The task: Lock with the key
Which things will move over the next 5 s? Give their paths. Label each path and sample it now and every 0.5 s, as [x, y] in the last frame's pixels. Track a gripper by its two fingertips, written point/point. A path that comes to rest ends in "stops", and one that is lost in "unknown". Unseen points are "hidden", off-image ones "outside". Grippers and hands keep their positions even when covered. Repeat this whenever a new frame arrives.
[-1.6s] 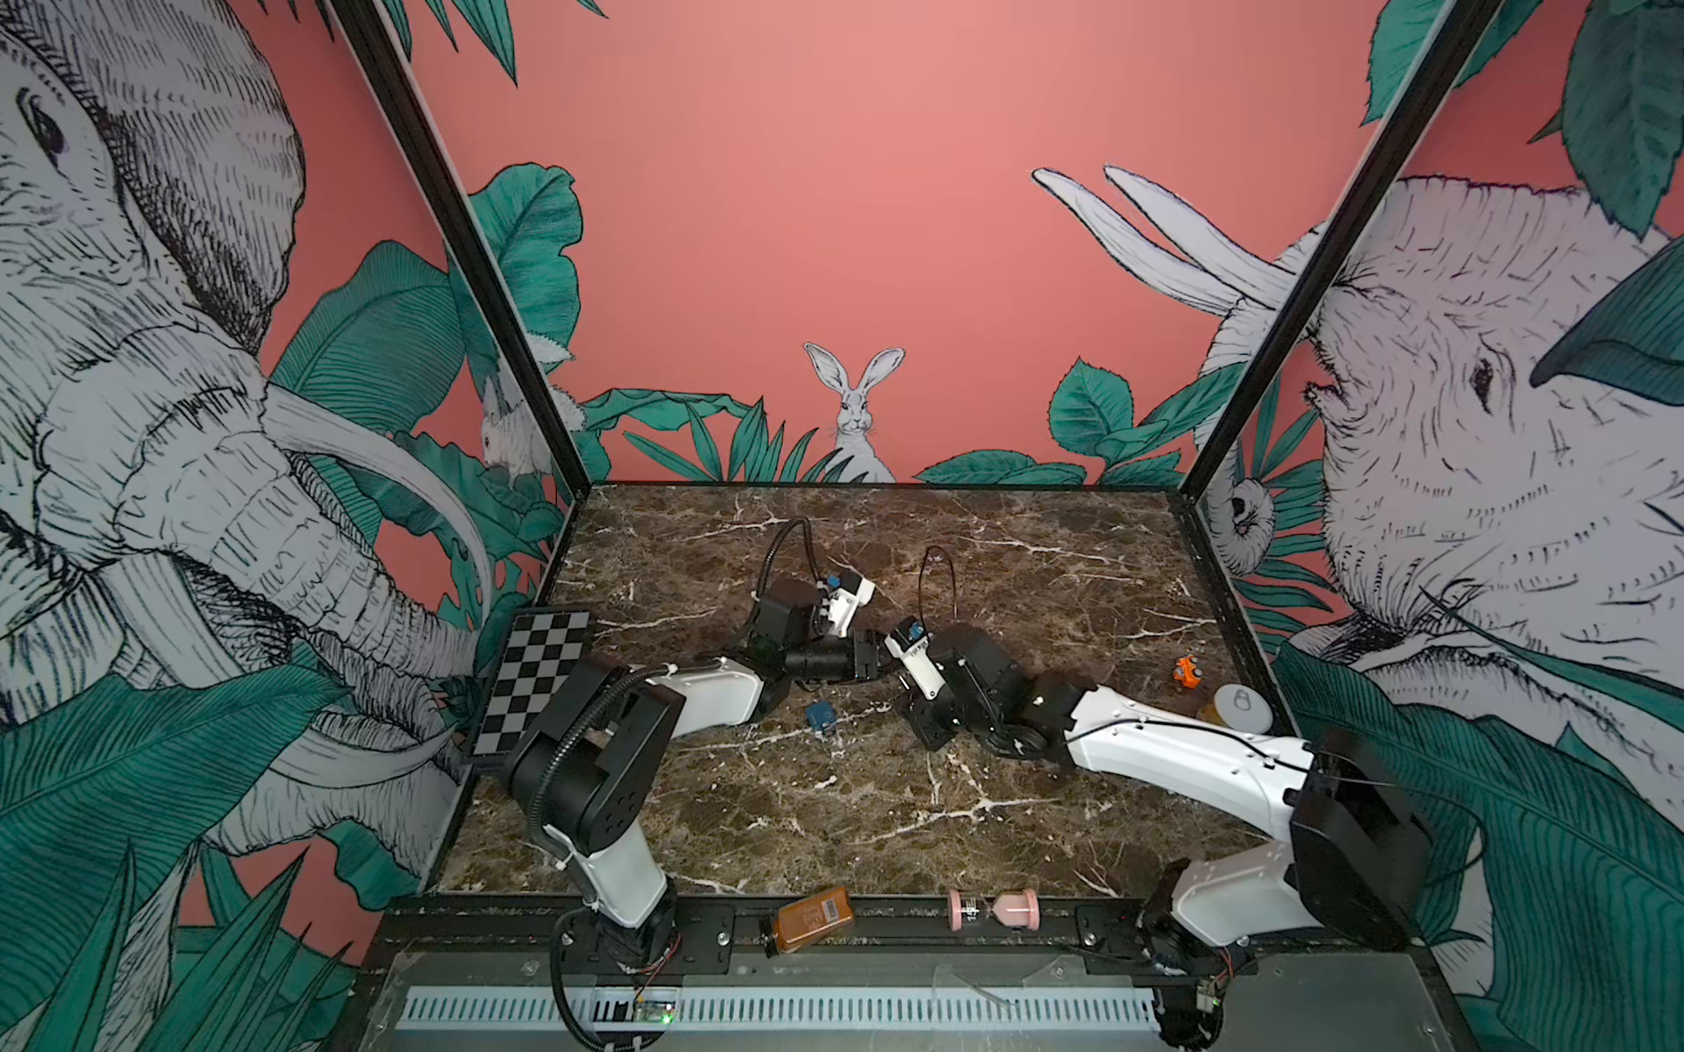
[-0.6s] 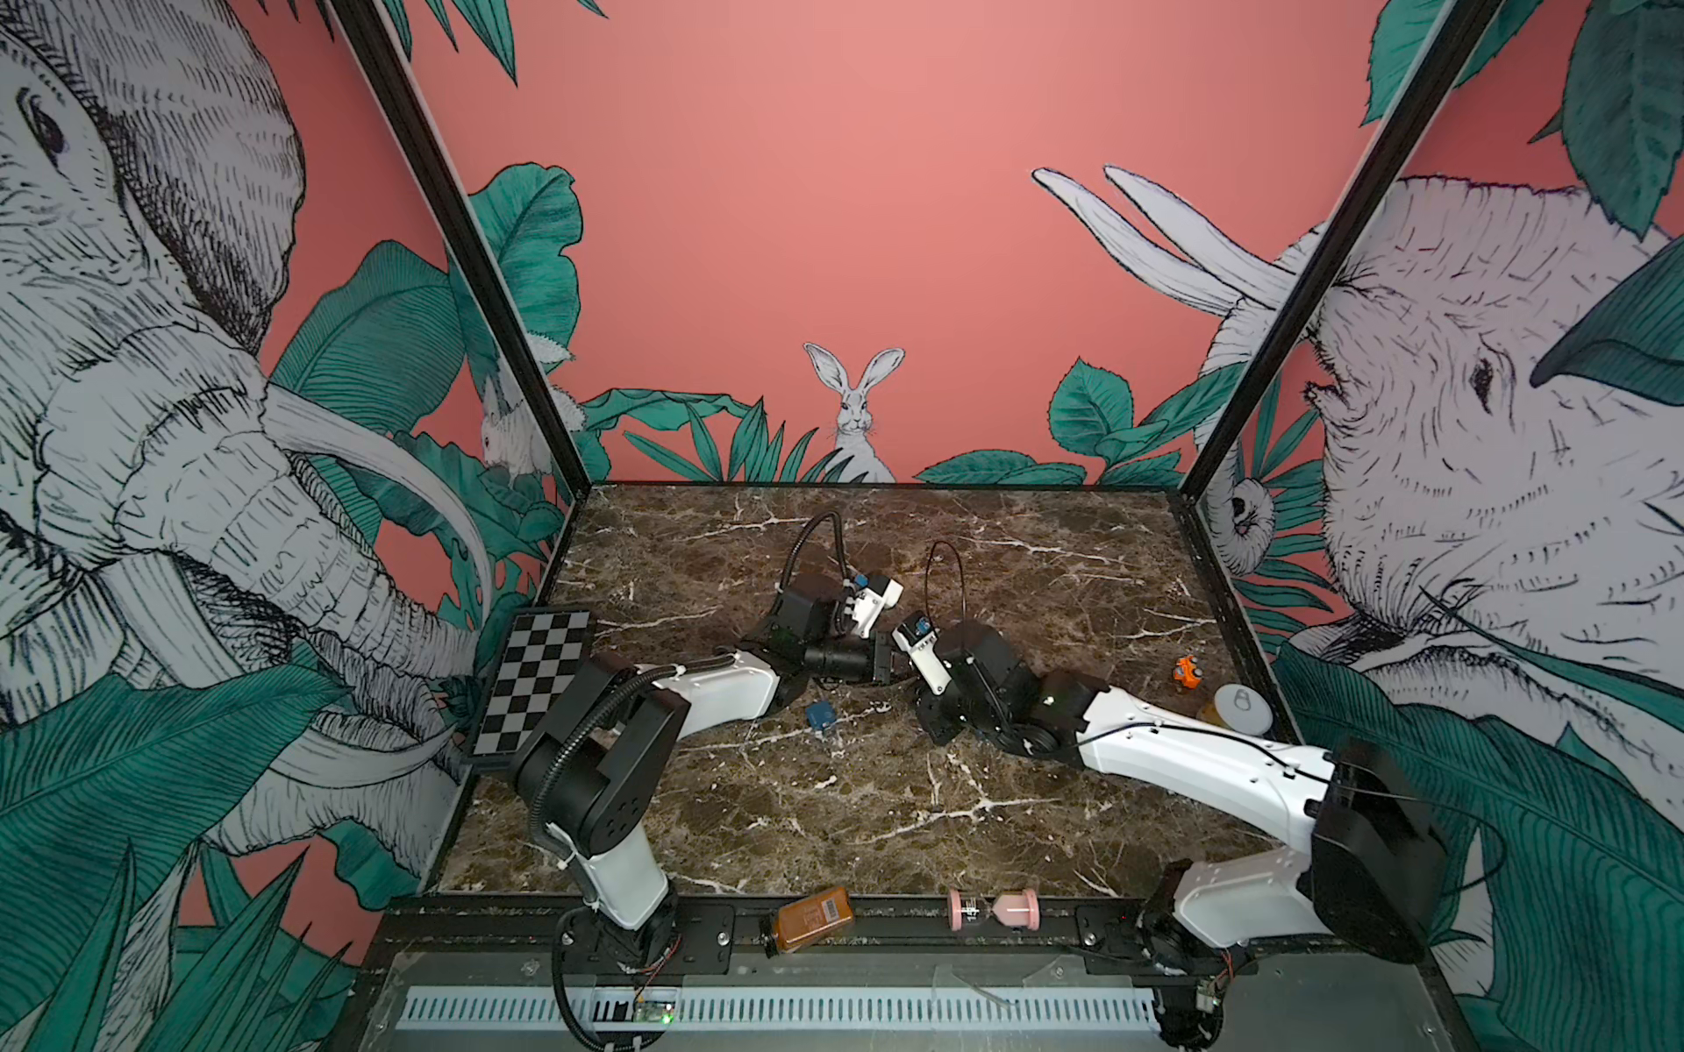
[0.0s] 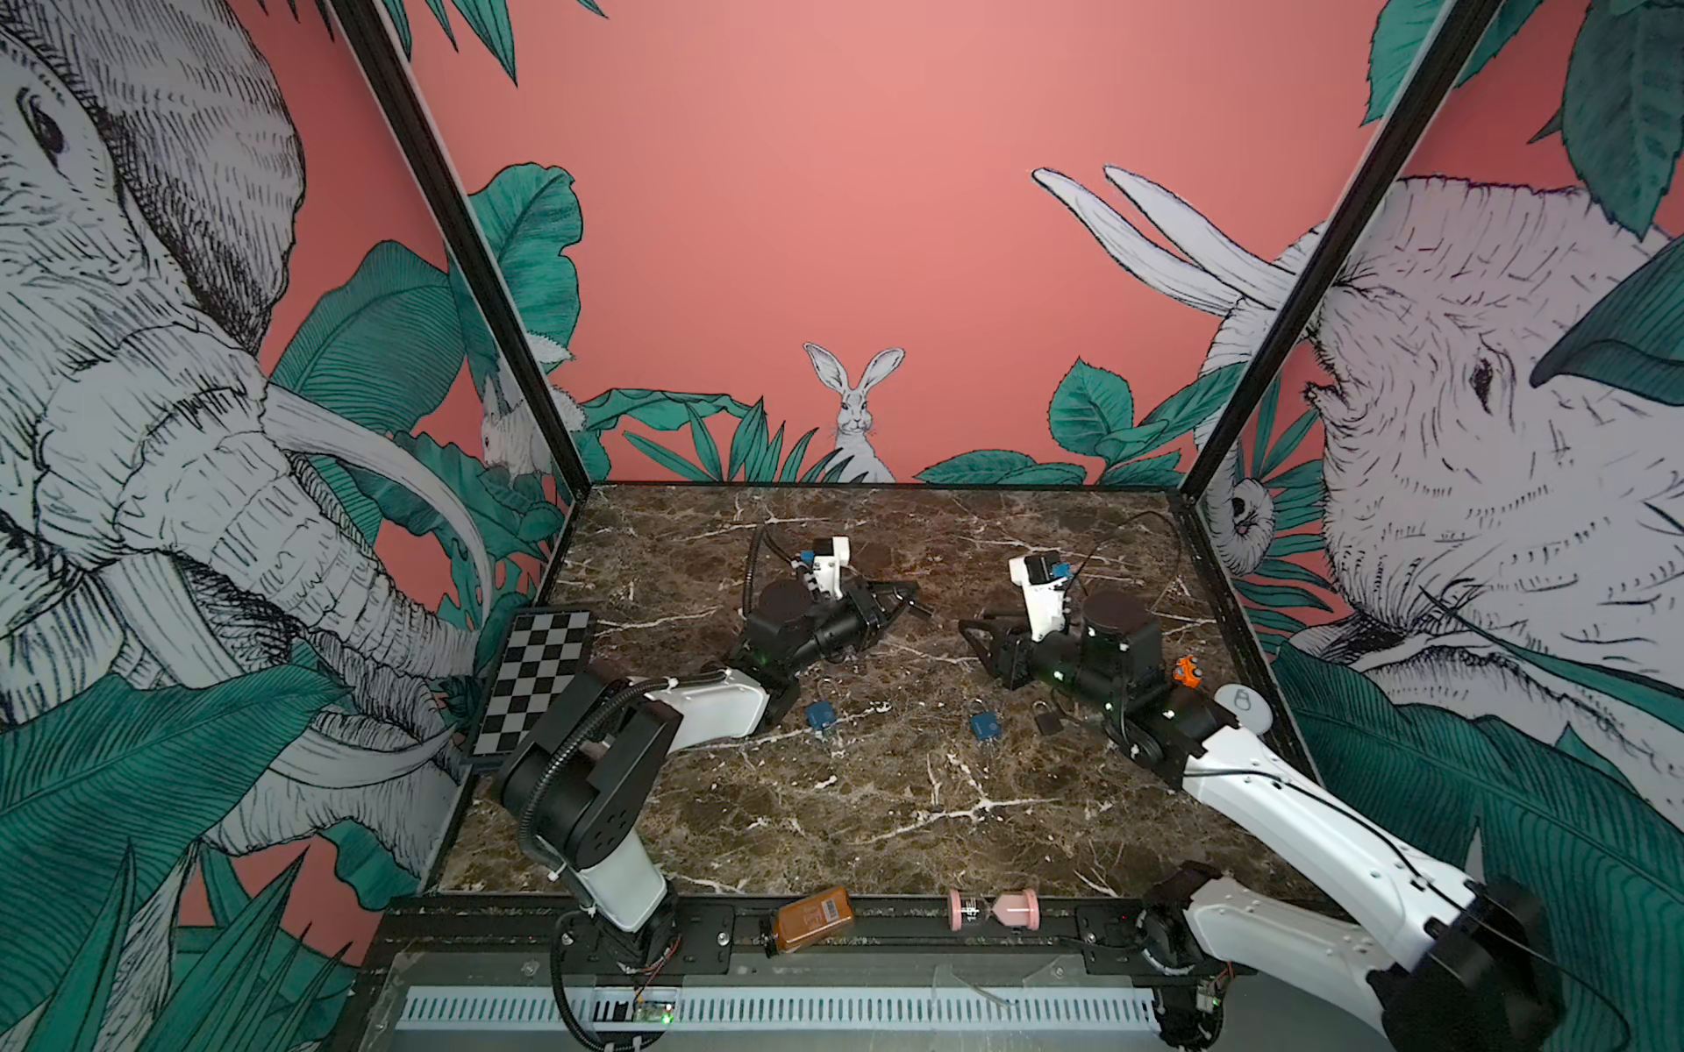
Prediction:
black padlock with key: [916, 608] [922, 598] [929, 589] [934, 581] [934, 578] [931, 576] [947, 565] [958, 602] [954, 608] [959, 603] [967, 598]
robot's left gripper: [916, 587]/[916, 586] [913, 548]/[913, 547] [919, 551]/[918, 550] [925, 548]/[925, 547] [927, 551]/[927, 550] [928, 548]/[927, 547] [907, 566]/[911, 536] [893, 543]/[918, 562] [927, 571]/[935, 586] [946, 588]/[951, 598] [950, 587]/[952, 590]
robot's right gripper: [960, 624]/[980, 616] [959, 605]/[982, 584] [935, 589]/[954, 566] [929, 590]/[942, 574] [929, 585]/[940, 573] [929, 580]/[932, 576] [948, 567]/[951, 566] [963, 607]/[964, 610] [953, 612]/[953, 616] [957, 603]/[958, 606] [969, 605]/[969, 607]

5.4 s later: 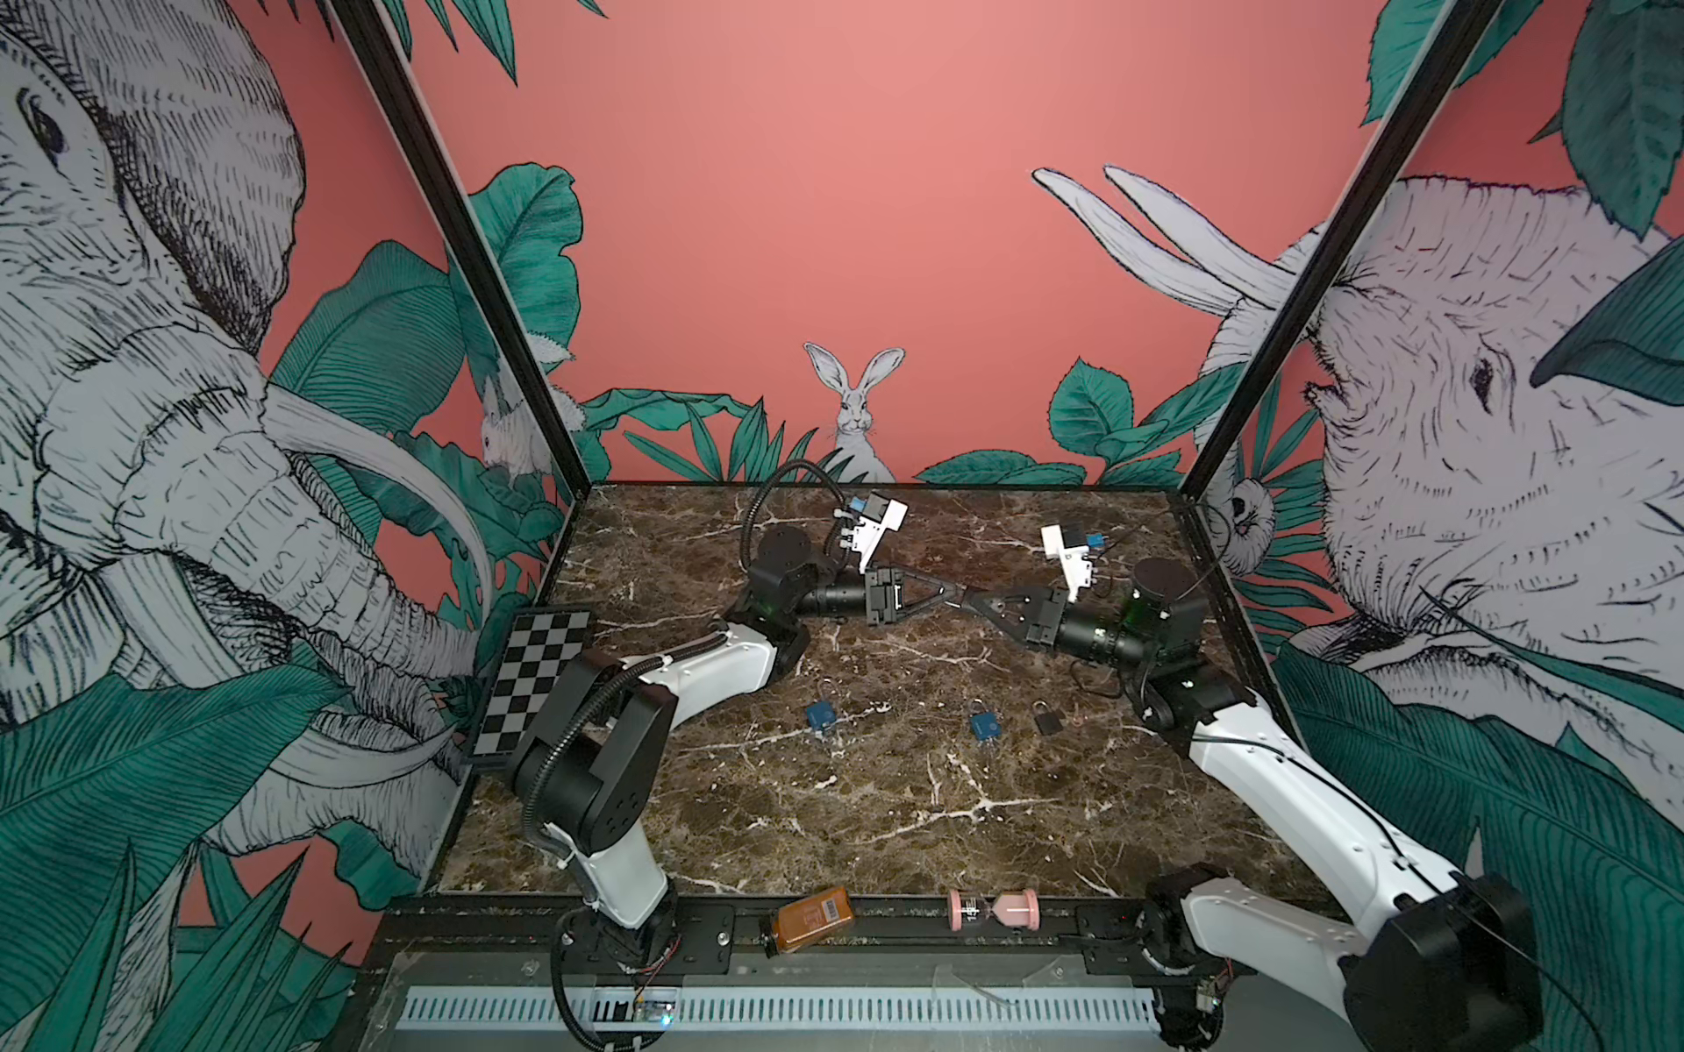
robot's right gripper: [973, 602]/[974, 604] [976, 601]/[977, 602] [982, 605]/[983, 605] [988, 608]/[989, 608] [984, 594]/[985, 594] [978, 586]/[978, 586] [972, 582]/[973, 582] [957, 571]/[958, 572] [958, 576]/[960, 576] [967, 597]/[970, 597] [968, 603]/[972, 603]

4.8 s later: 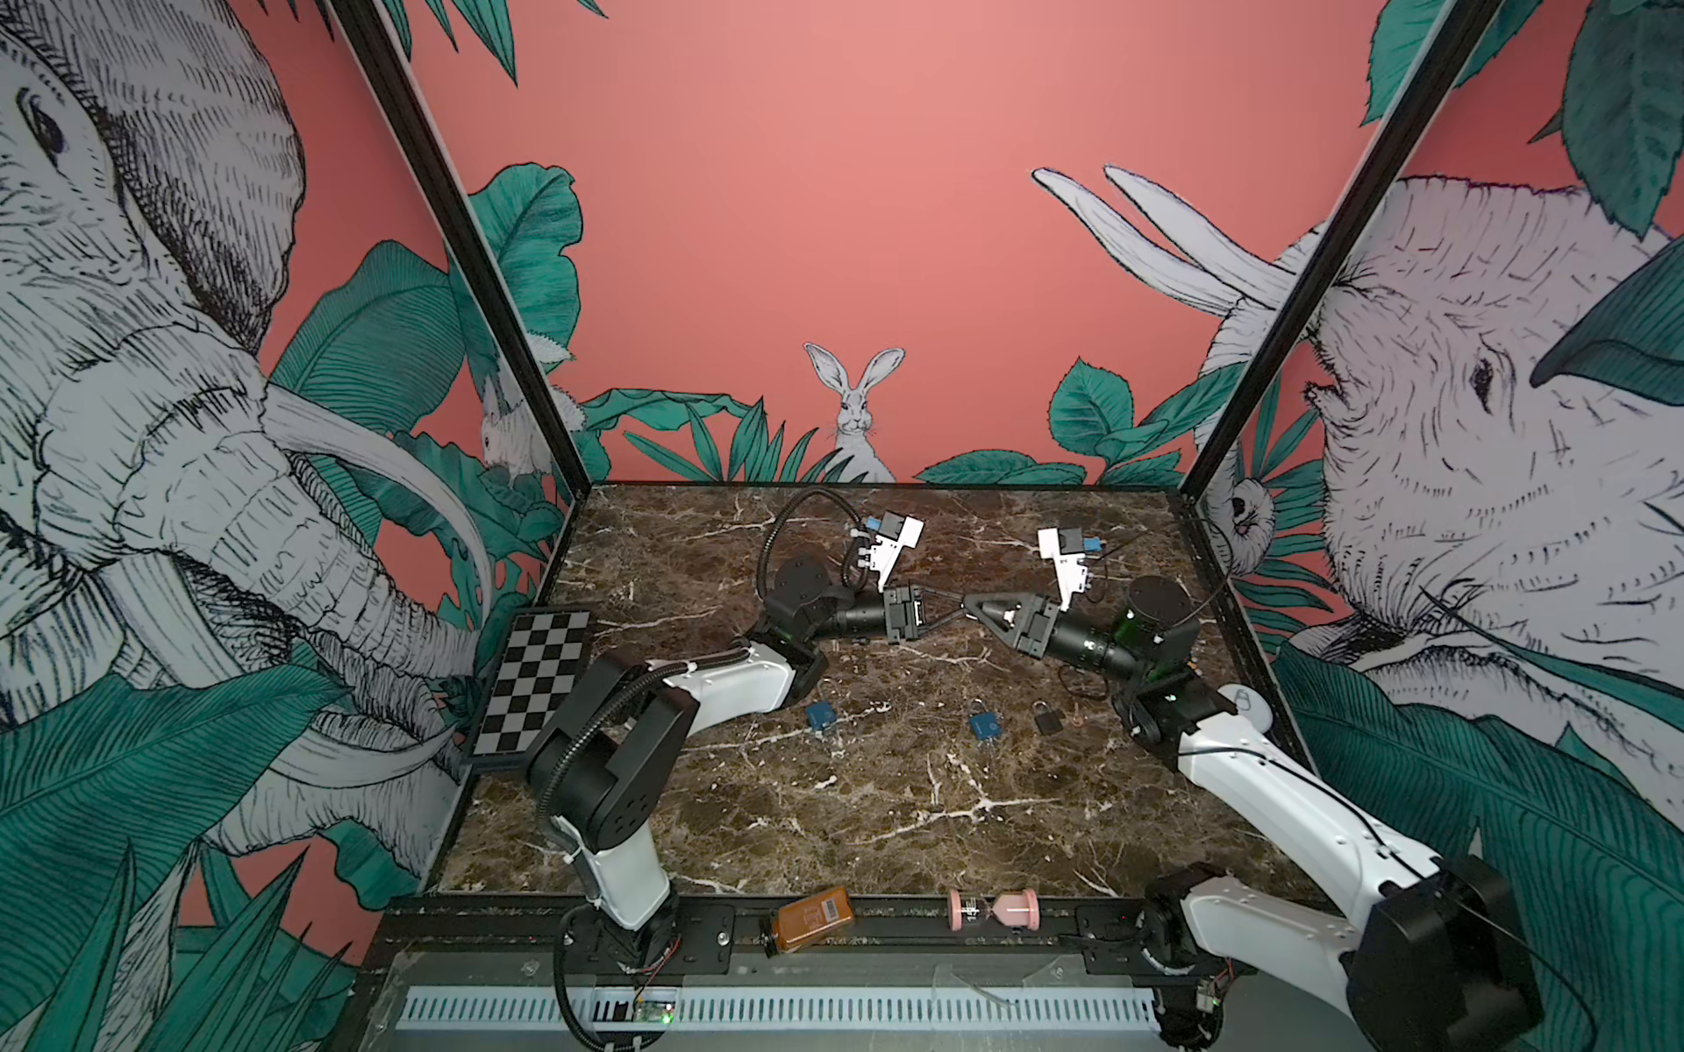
robot's right gripper: [965, 601]/[968, 602] [978, 608]/[982, 609] [985, 610]/[986, 610] [989, 611]/[990, 611] [985, 615]/[986, 615] [985, 616]/[986, 616] [988, 616]/[989, 615] [994, 618]/[999, 616] stops

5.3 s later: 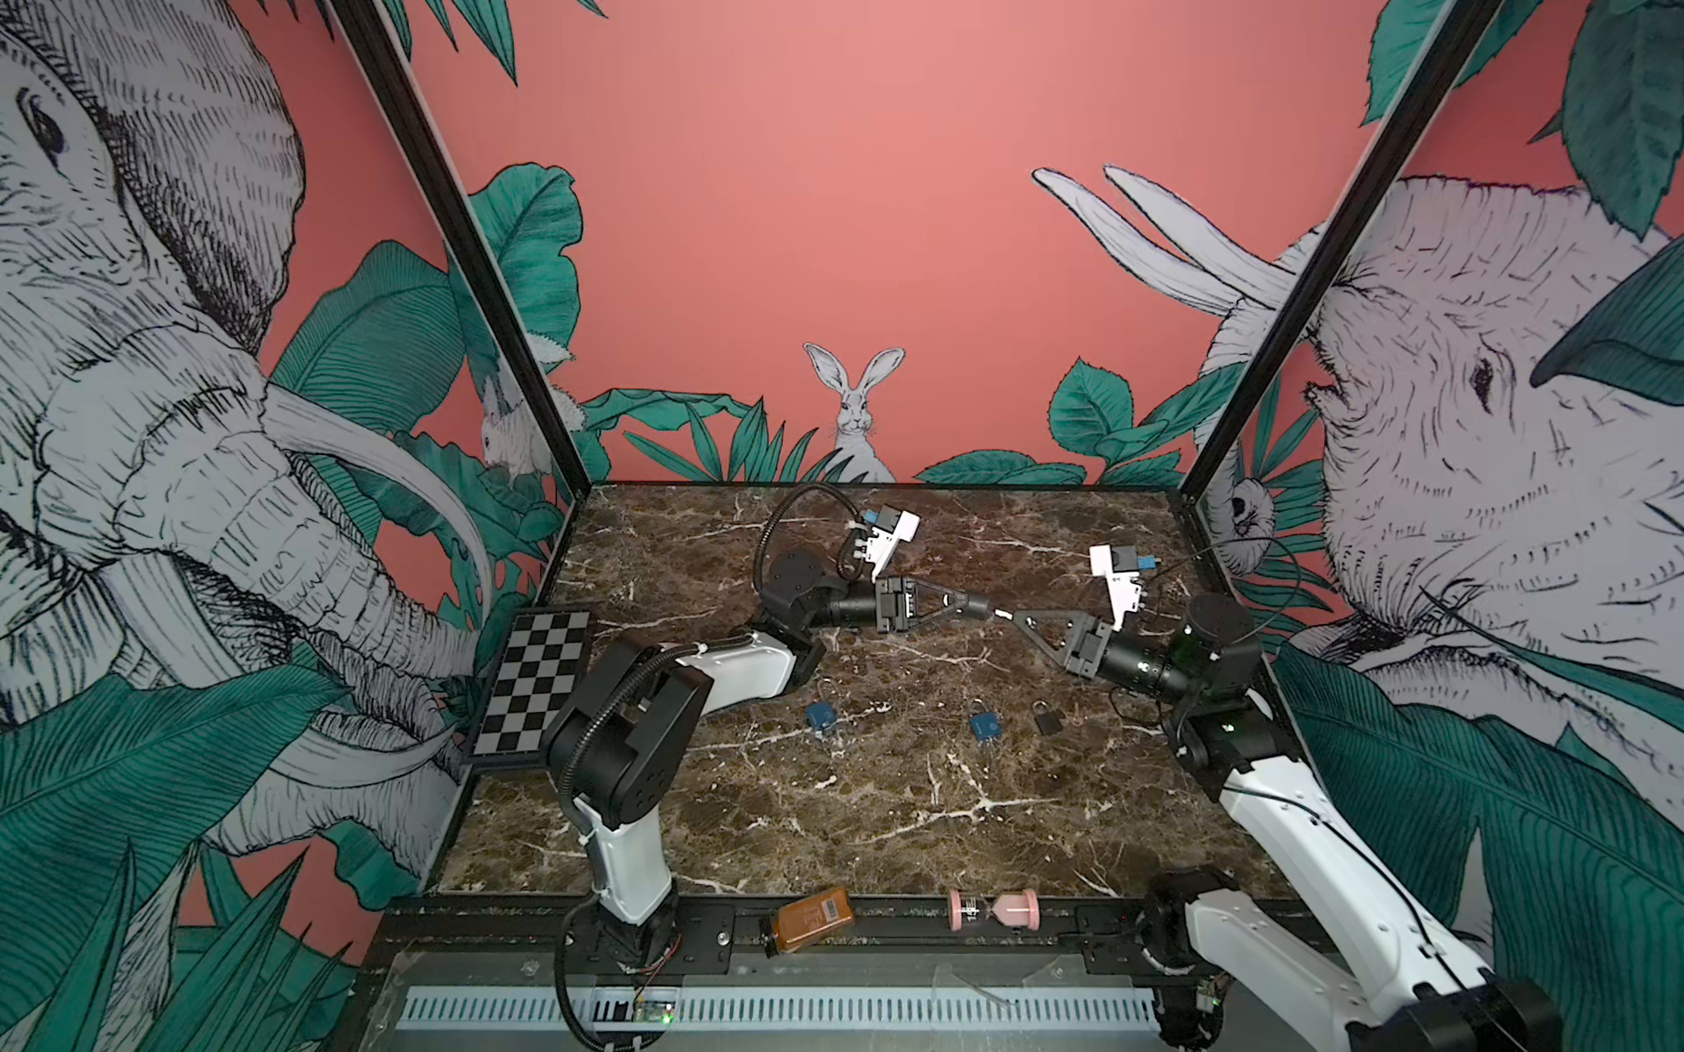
black padlock with key: [974, 608] [952, 647] [928, 682] [905, 716] [896, 716] [895, 713] [895, 713] [895, 713] [895, 713] [895, 713] hidden
robot's left gripper: [966, 599]/[966, 600] [950, 640]/[953, 641] [909, 722]/[912, 724] [904, 721]/[907, 723] [894, 707]/[902, 715] [872, 643]/[897, 668] [836, 617]/[876, 633] [840, 621]/[880, 636] [845, 624]/[885, 639] [800, 628]/[835, 626] [739, 626]/[765, 609]
robot's right gripper: [1012, 620]/[1012, 620] [1022, 633]/[1022, 633] [981, 680]/[981, 680] [962, 691]/[962, 691] [954, 696]/[954, 696] [952, 699]/[952, 699] [933, 692]/[933, 692] [918, 692]/[918, 692] [917, 701]/[928, 703] [879, 676]/[914, 675] [811, 700]/[849, 691]

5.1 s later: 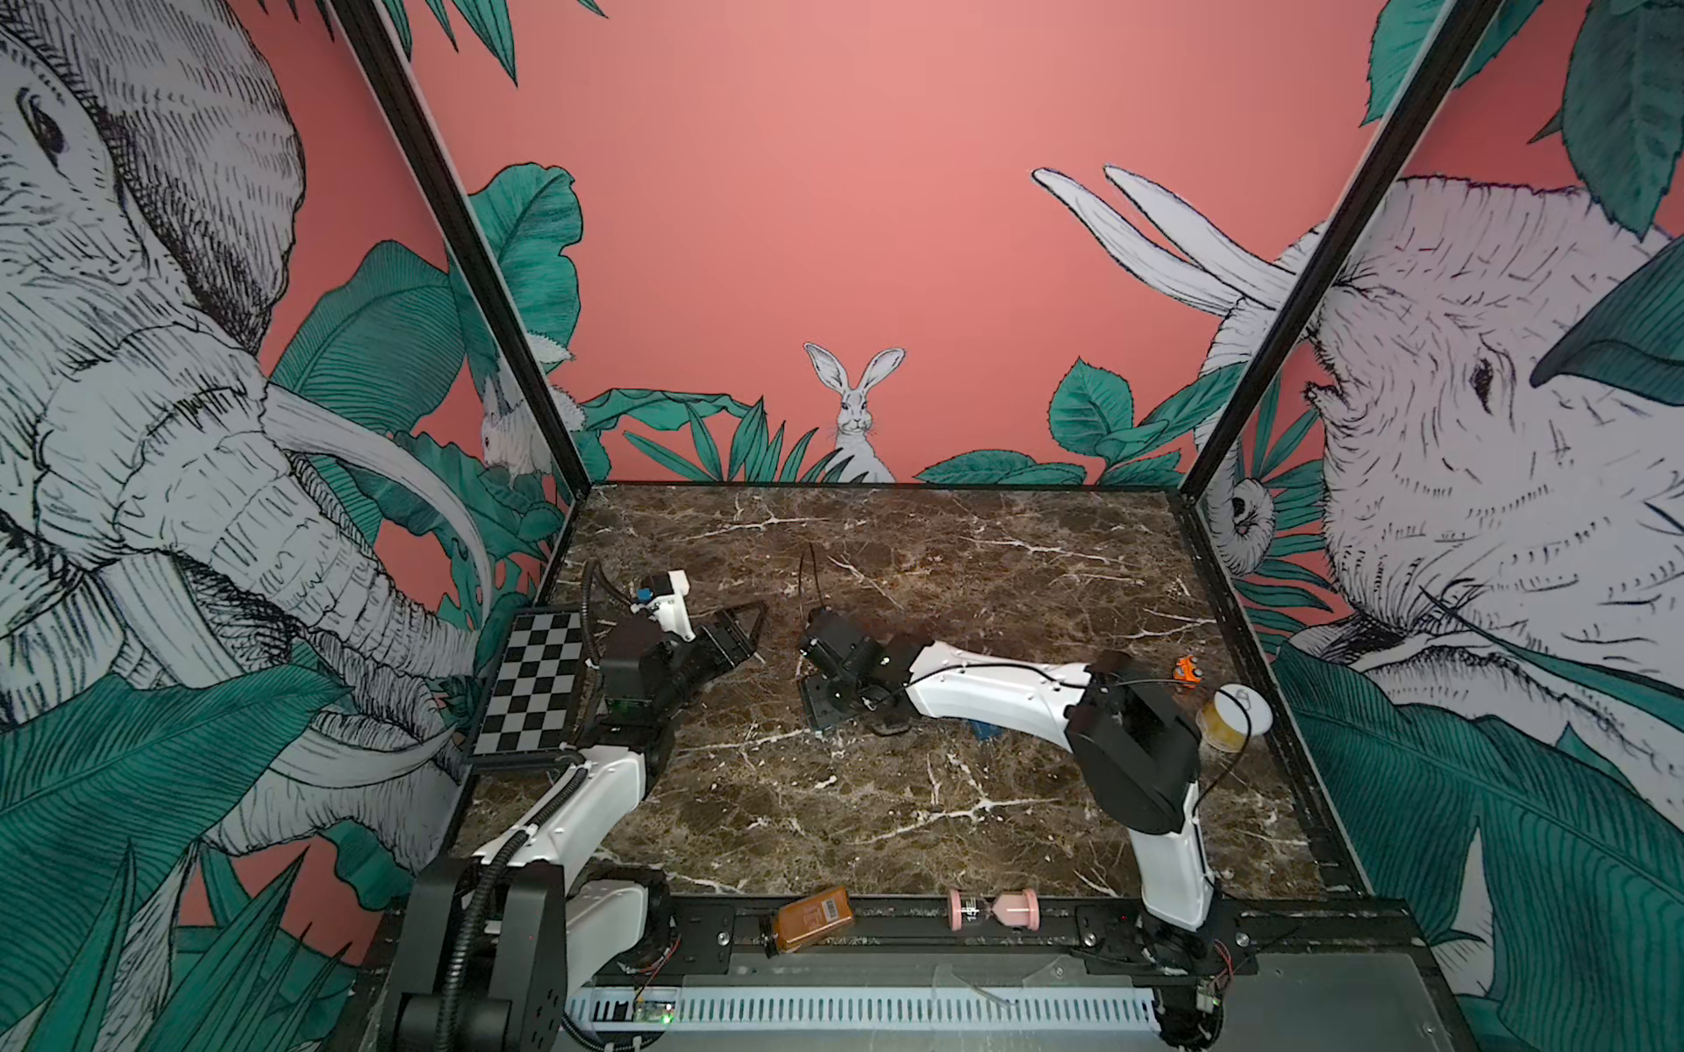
blue padlock with key: [821, 715] [821, 715] [821, 715] [821, 715] [821, 716] [832, 717] [865, 709] [860, 689] [859, 679] [860, 655] [865, 611]
robot's left gripper: [738, 623]/[763, 606] [735, 628]/[760, 611] [735, 629]/[760, 612] [735, 632]/[761, 616] [738, 636]/[763, 620] [743, 642]/[768, 625] [804, 650]/[830, 636] [853, 646]/[868, 638] [870, 646]/[876, 643] [877, 644]/[878, 643] [868, 592]/[868, 591]
robot's right gripper: [804, 704]/[842, 694] [808, 718]/[841, 704] [805, 722]/[833, 710] [810, 725]/[835, 714] [809, 725]/[833, 713] [819, 724]/[835, 716] [850, 708]/[864, 697] [853, 699]/[868, 686] [851, 688]/[865, 674] [855, 686]/[869, 672] [912, 625]/[941, 605]

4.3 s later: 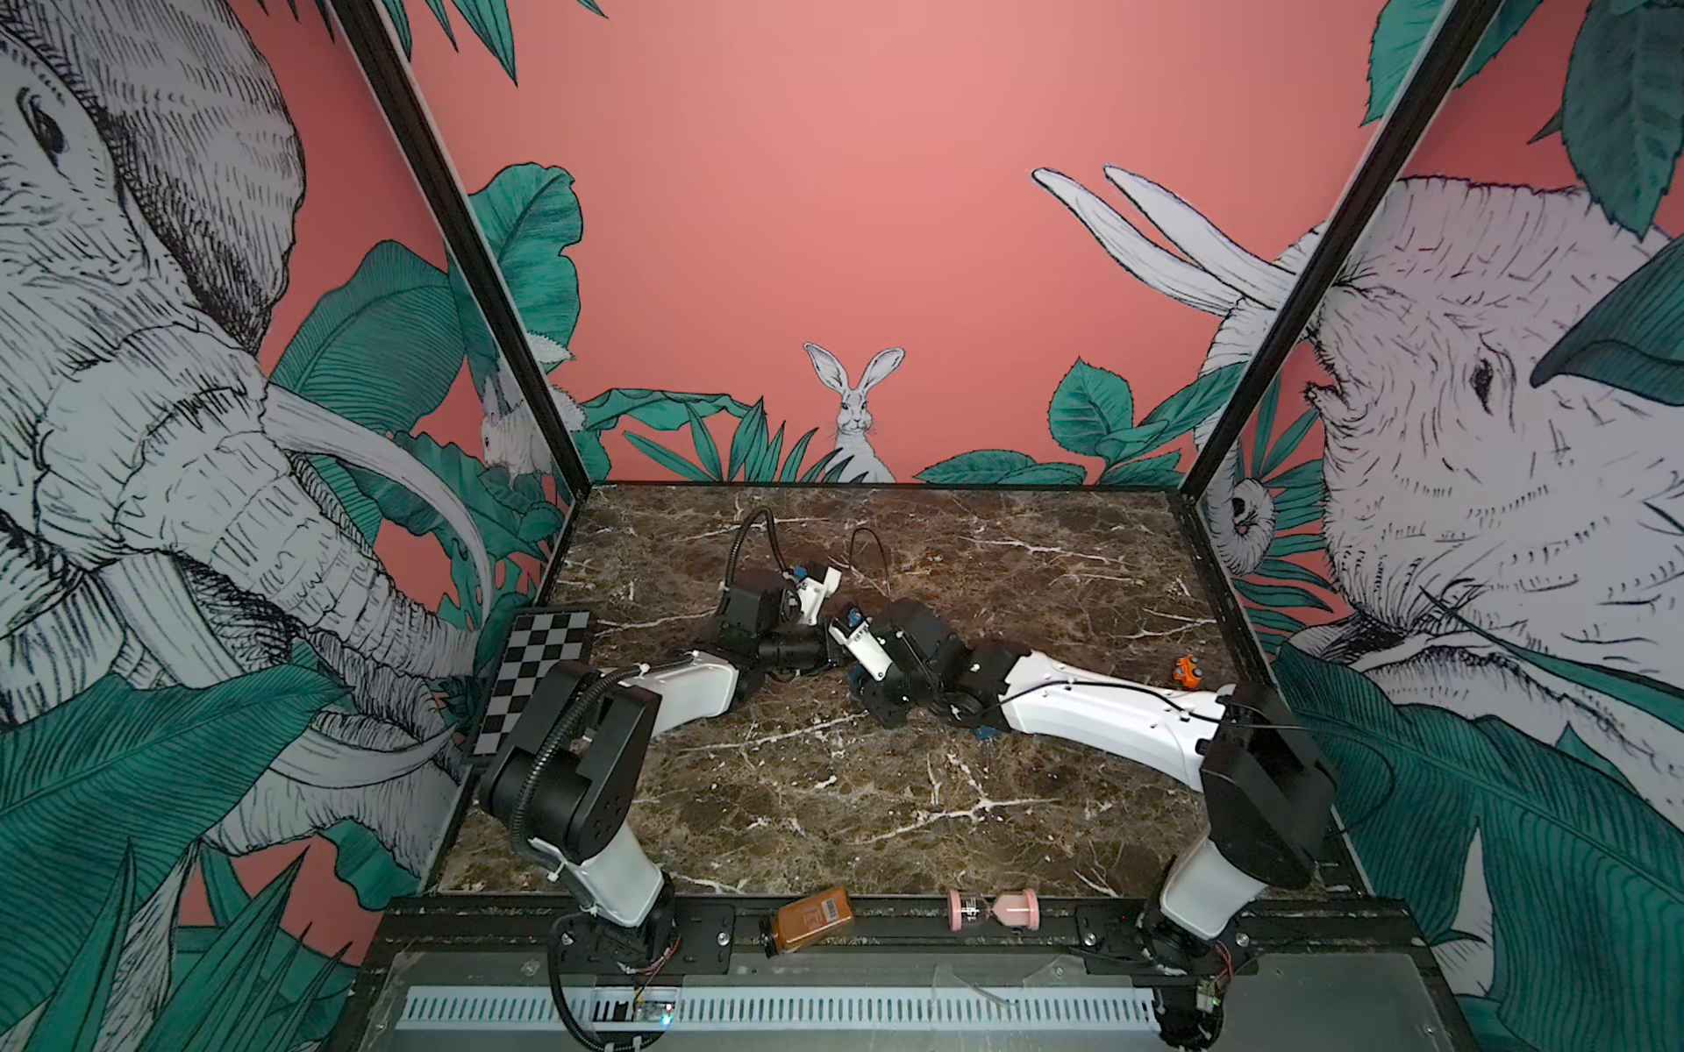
blue padlock with key: [858, 673] [863, 629] [868, 584] [902, 594] [910, 592] [910, 590] [910, 589] [915, 587] [960, 616] [958, 663] [949, 659]
robot's left gripper: [877, 645]/[878, 644] [873, 630]/[874, 630] [866, 548]/[866, 547] [904, 559]/[904, 557] [911, 557]/[911, 555] [911, 557]/[911, 555] [912, 556]/[912, 554] [905, 565]/[903, 541] [831, 577]/[853, 562] [850, 597]/[874, 595] [901, 624]/[915, 627]
robot's right gripper: [854, 688]/[868, 674] [872, 662]/[898, 641] [950, 601]/[977, 576] [921, 612]/[939, 591] [913, 609]/[926, 594] [911, 602]/[921, 590] [909, 601]/[916, 593] [913, 597]/[916, 594] [960, 620]/[964, 619] [966, 674]/[968, 676] [951, 658]/[952, 661]

